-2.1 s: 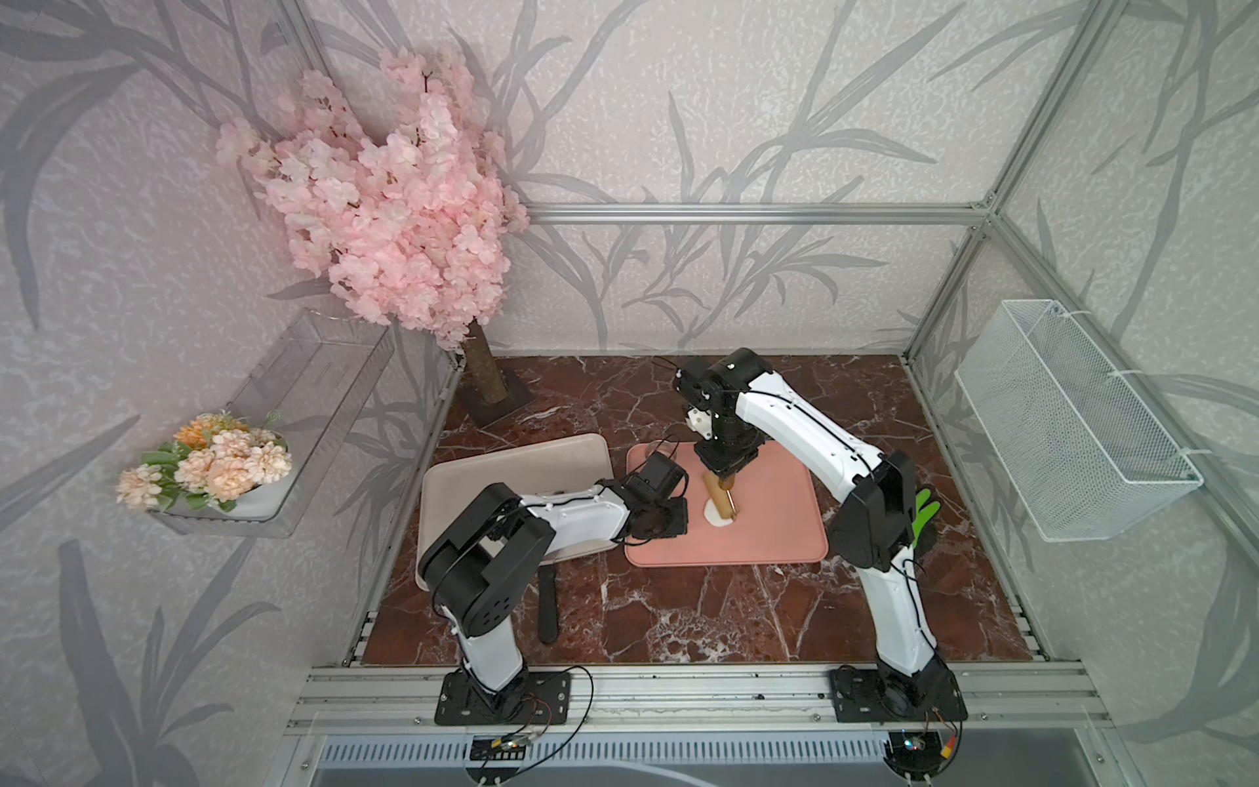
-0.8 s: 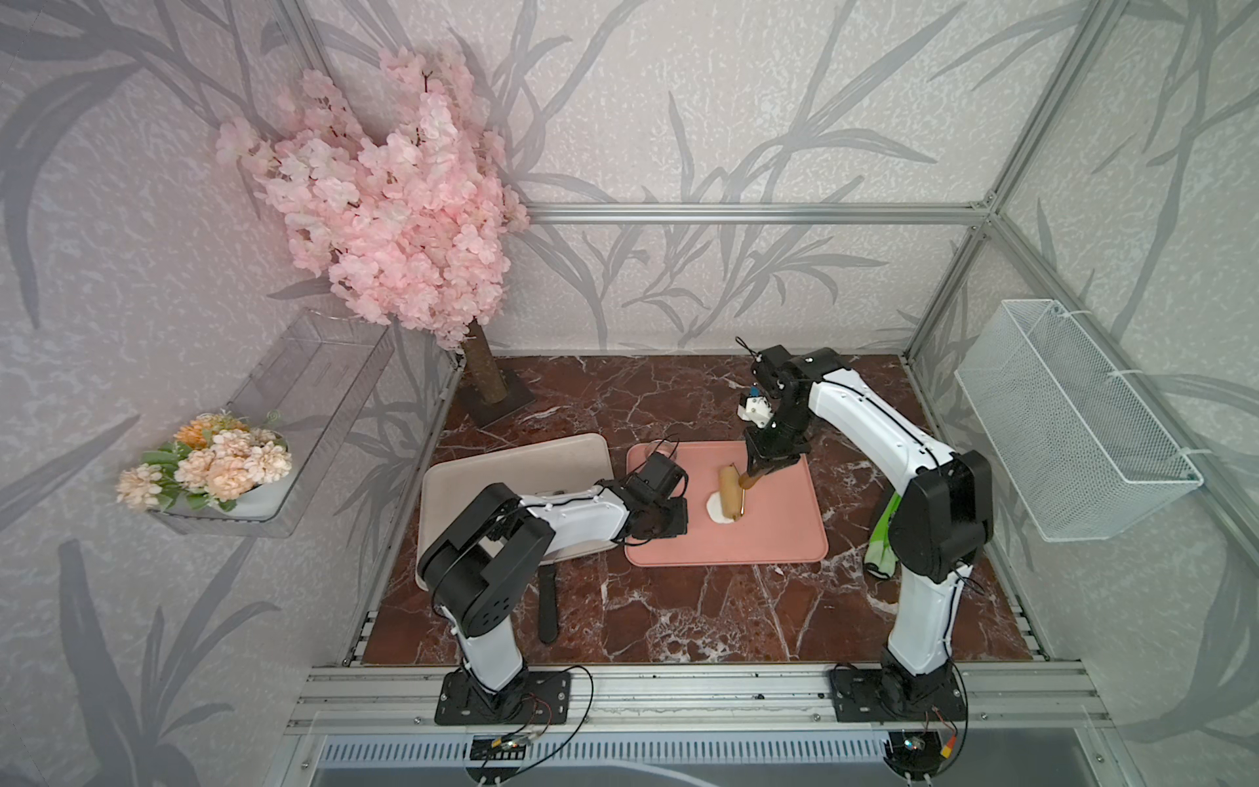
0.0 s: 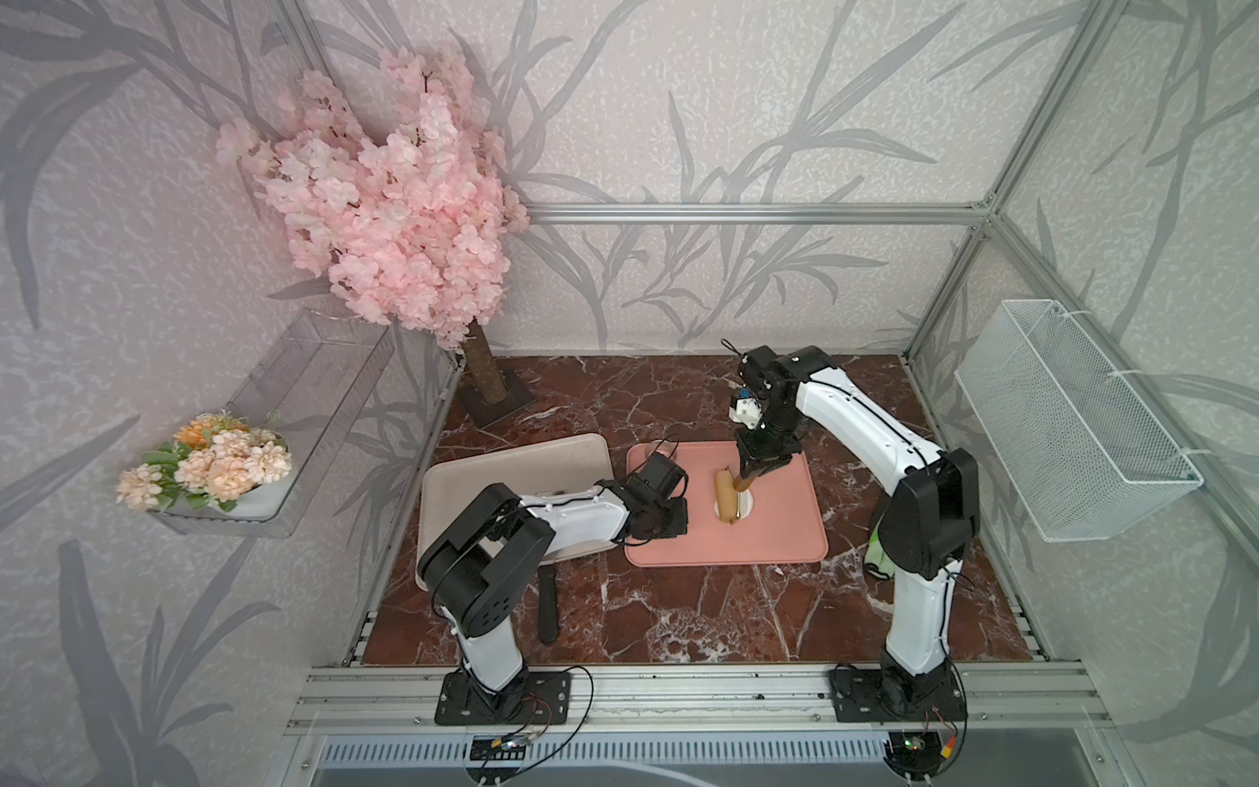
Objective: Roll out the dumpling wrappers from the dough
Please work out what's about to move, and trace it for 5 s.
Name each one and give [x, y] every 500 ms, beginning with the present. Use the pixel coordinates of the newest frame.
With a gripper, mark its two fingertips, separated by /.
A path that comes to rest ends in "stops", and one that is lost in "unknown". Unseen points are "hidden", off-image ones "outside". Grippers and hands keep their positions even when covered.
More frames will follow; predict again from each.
wooden dough roller: [736, 486] [722, 488] [749, 474] [756, 481] [761, 484] [765, 486] [785, 488] [789, 468] [755, 482] stops
robot's right gripper: [742, 476]/[755, 474] [727, 476]/[739, 475] [755, 463]/[768, 462] [770, 481]/[783, 480] [775, 482]/[788, 482] [780, 484]/[793, 484] [795, 486]/[809, 486] [792, 463]/[806, 461] [758, 472]/[771, 470] stops

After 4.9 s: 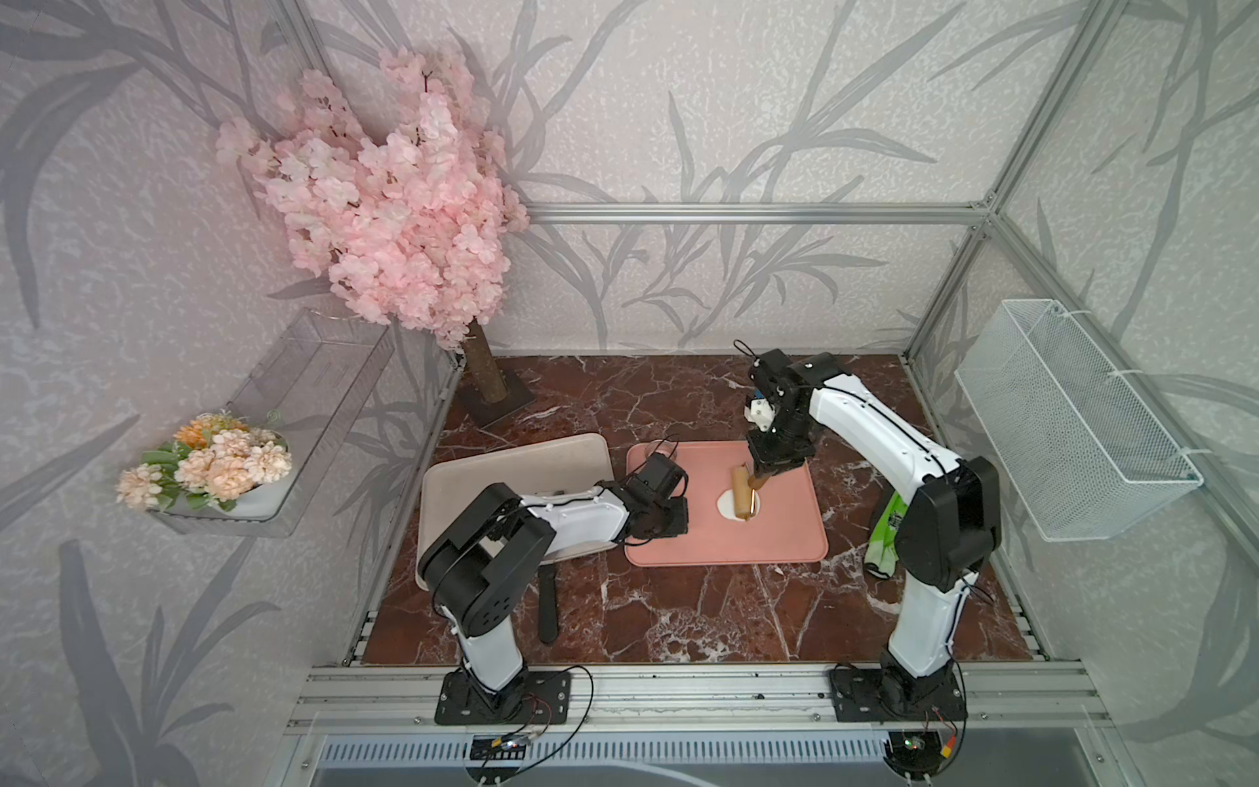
wooden dough roller: [753, 482] [752, 482] [751, 483] [752, 484] [753, 486] [750, 486] [733, 484] [716, 481] [732, 479] [744, 483] [734, 486]
robot's right gripper: [758, 475]/[771, 472] [760, 474]/[773, 472] [759, 478]/[772, 477] [748, 480]/[761, 477] [757, 485]/[769, 485] [753, 484]/[765, 485] [744, 480]/[756, 481] [711, 479]/[721, 480] [740, 477]/[751, 478] [751, 482]/[762, 483] [734, 480]/[744, 482]

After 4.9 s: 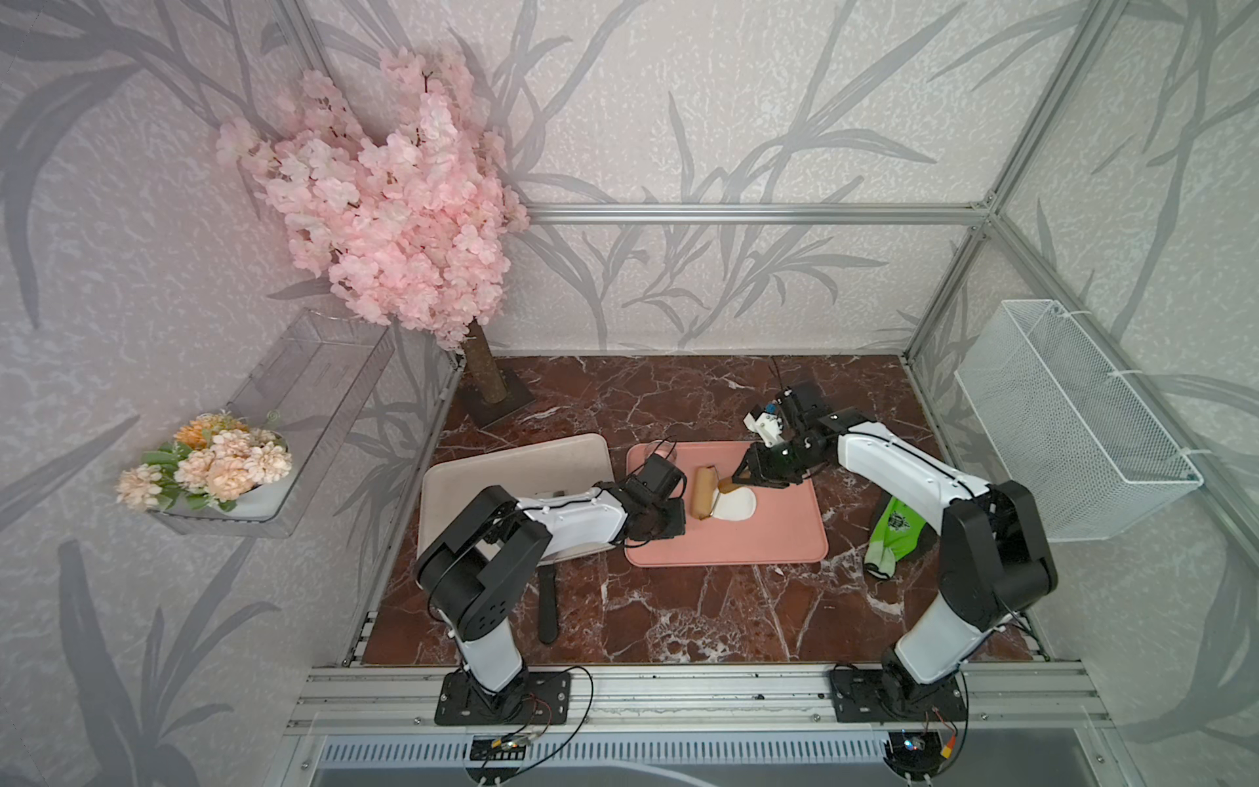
wooden dough roller: [730, 486] [749, 487] [771, 490] [786, 493] [794, 486] [772, 477] [739, 477] [751, 481] [781, 490] [803, 498] [771, 484]
robot's right gripper: [736, 481]/[747, 483] [755, 480]/[766, 482] [787, 485]/[798, 489] [794, 487]/[806, 491] [807, 491]/[819, 495] [781, 464]/[793, 467] [746, 469]/[758, 470] [758, 474]/[770, 477] [789, 486]/[800, 490] [809, 492]/[821, 497] [783, 472]/[796, 475]

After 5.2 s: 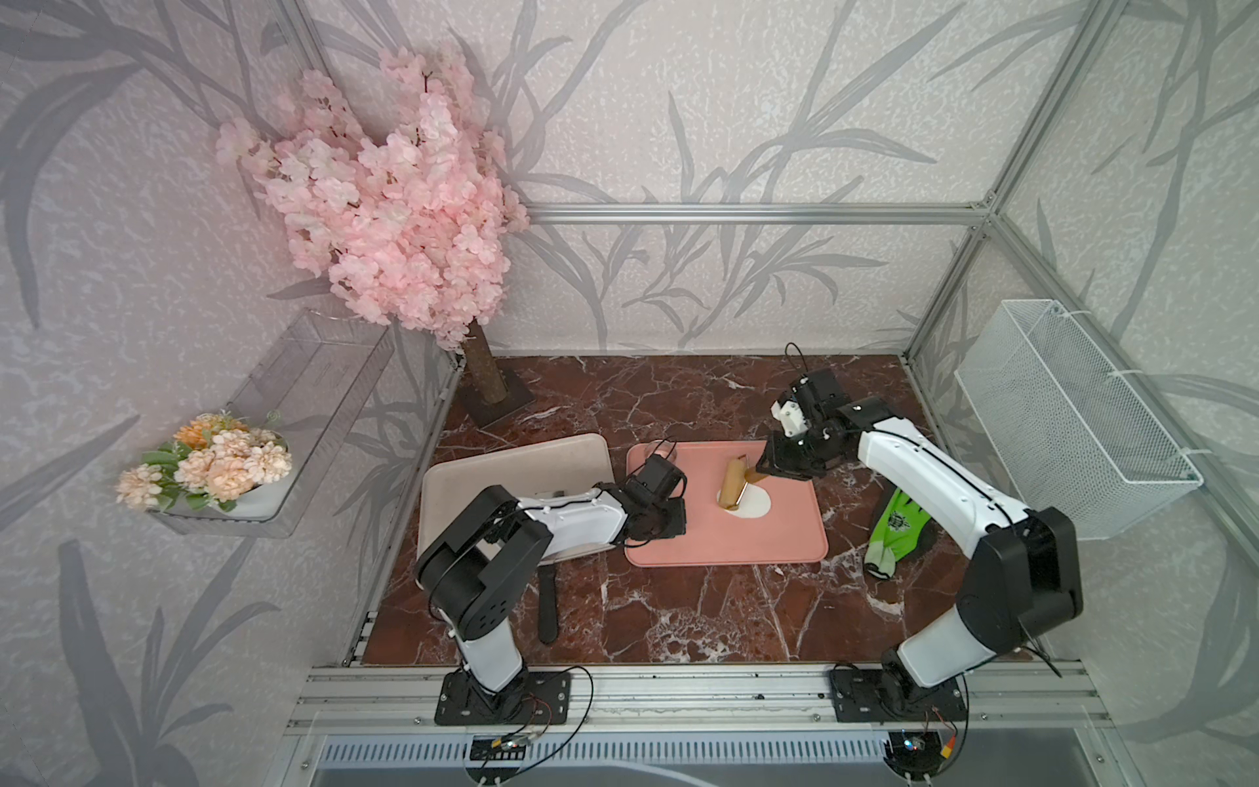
wooden dough roller: [753, 476] [742, 476] [744, 476] [750, 479] [760, 482] [779, 490] [803, 502] [803, 495] [786, 479] [779, 481] [772, 484]
robot's right gripper: [758, 468]/[770, 470] [747, 467]/[759, 469] [752, 472]/[764, 475] [759, 476]/[769, 479] [769, 481]/[780, 485] [790, 491]/[801, 496] [811, 500]/[822, 506] [827, 502]/[840, 508] [764, 465]/[777, 468] [758, 468]/[770, 472] [777, 479]/[788, 483]

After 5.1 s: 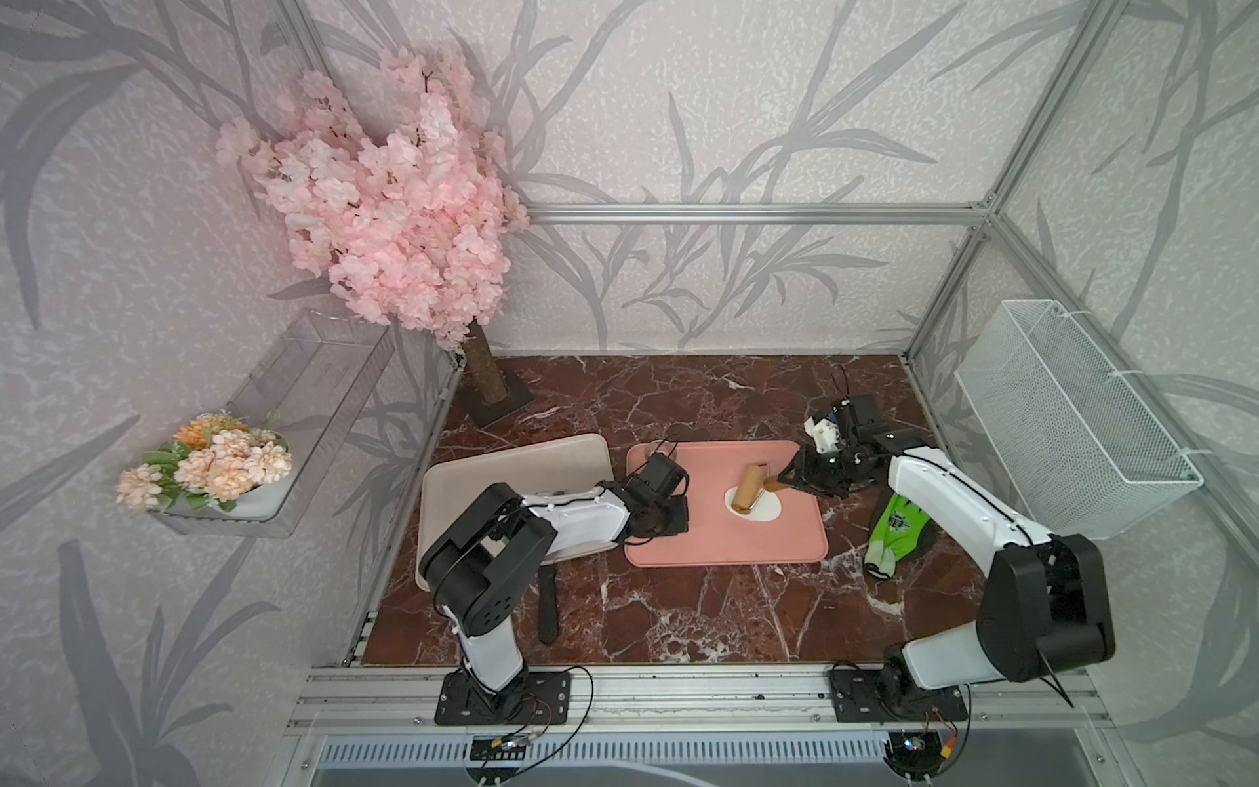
wooden dough roller: [771, 484] [796, 496] [810, 501] [782, 475] [780, 482] [778, 489] [797, 499] [819, 503] [823, 487] [811, 465] [802, 449]
robot's left gripper: [675, 523]/[676, 523] [675, 523]/[676, 523] [675, 523]/[676, 523] [676, 523]/[677, 523] [676, 523]/[677, 523] [676, 523]/[677, 523] [676, 523]/[677, 523] [676, 523]/[677, 523] [672, 523]/[673, 523] [657, 527]/[661, 527] [648, 516]/[660, 515]
robot's right gripper: [781, 482]/[792, 487] [807, 495]/[818, 500] [827, 504]/[839, 510] [772, 469]/[785, 472] [759, 473]/[771, 476] [778, 483]/[789, 487] [806, 496]/[818, 502] [828, 509]/[841, 516] [834, 476]/[846, 482] [815, 456]/[826, 463] [809, 447]/[819, 454]

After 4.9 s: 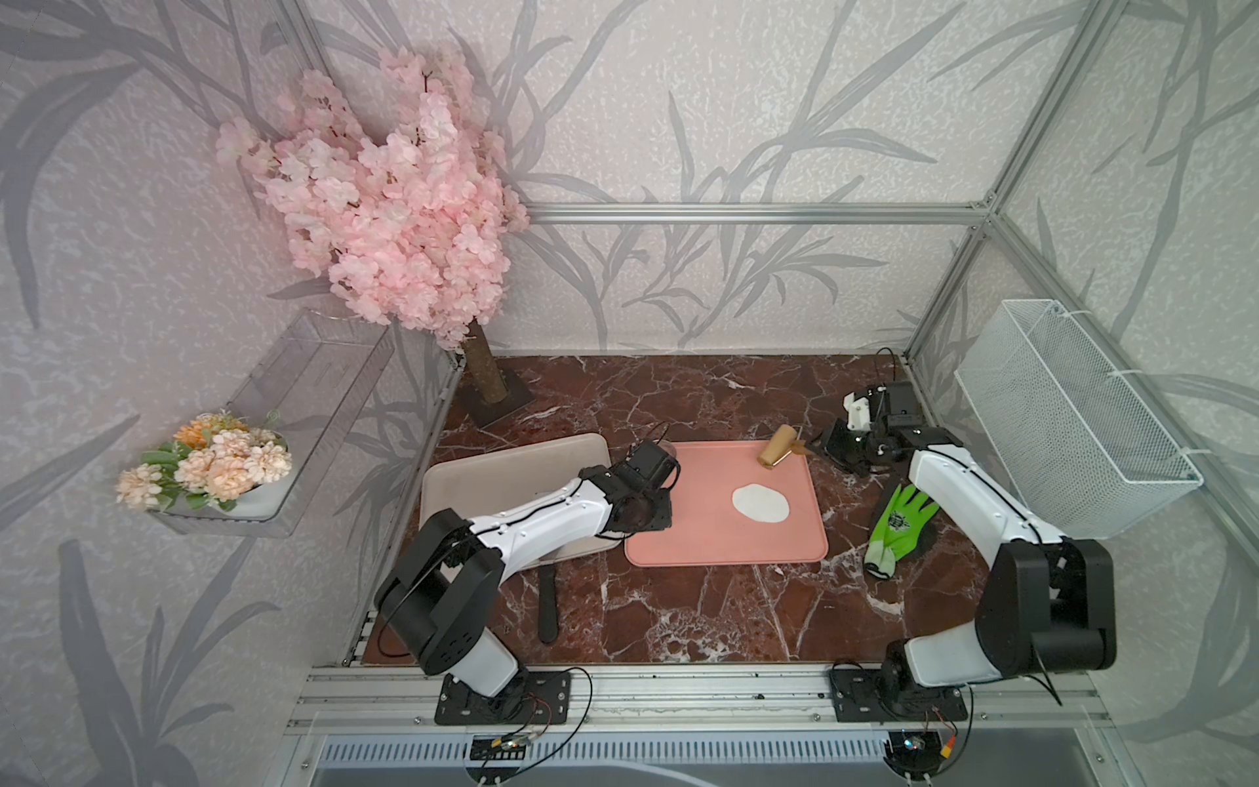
wooden dough roller: [801, 447] [808, 456] [816, 466] [816, 469] stops
robot's left gripper: [649, 517]/[661, 516] [647, 516]/[660, 515] [646, 518]/[659, 517] [645, 520]/[658, 518] [645, 521]/[657, 520] [645, 523]/[657, 522] [646, 524]/[659, 523] [646, 525]/[658, 523] [643, 513]/[655, 512] [605, 497]/[617, 494] [593, 506]/[604, 503]
robot's right gripper: [807, 444]/[817, 451] [815, 455]/[823, 463] [828, 467]/[834, 475] [827, 472]/[833, 482] [823, 478]/[831, 495] [824, 487]/[838, 508] [819, 495]/[840, 514] [826, 500]/[865, 528] [819, 487]/[864, 503] [727, 435]/[747, 436] [678, 439]/[693, 439]

